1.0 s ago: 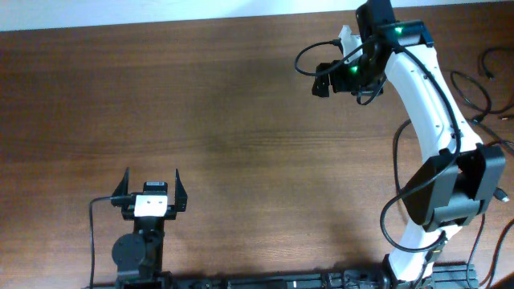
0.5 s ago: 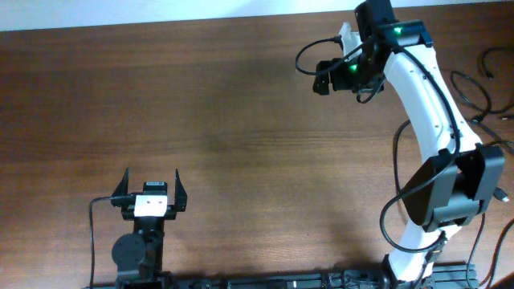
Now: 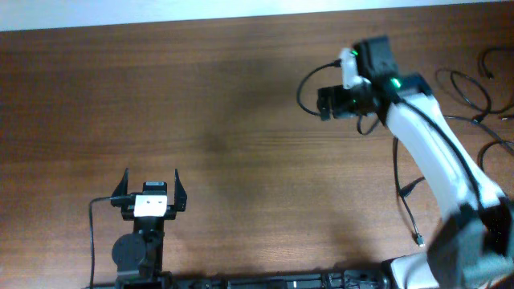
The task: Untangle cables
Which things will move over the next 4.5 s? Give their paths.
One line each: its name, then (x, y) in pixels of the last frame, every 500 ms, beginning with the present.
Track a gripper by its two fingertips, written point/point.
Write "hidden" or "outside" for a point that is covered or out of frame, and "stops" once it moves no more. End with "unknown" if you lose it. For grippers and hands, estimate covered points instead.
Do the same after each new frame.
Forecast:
robot's right gripper: (321, 104)/(358, 98) (342, 127)/(380, 122) (348, 149)/(388, 139) (349, 163)/(389, 153) (349, 163)/(389, 153) (349, 163)/(389, 153) (360, 158)/(401, 154) stops

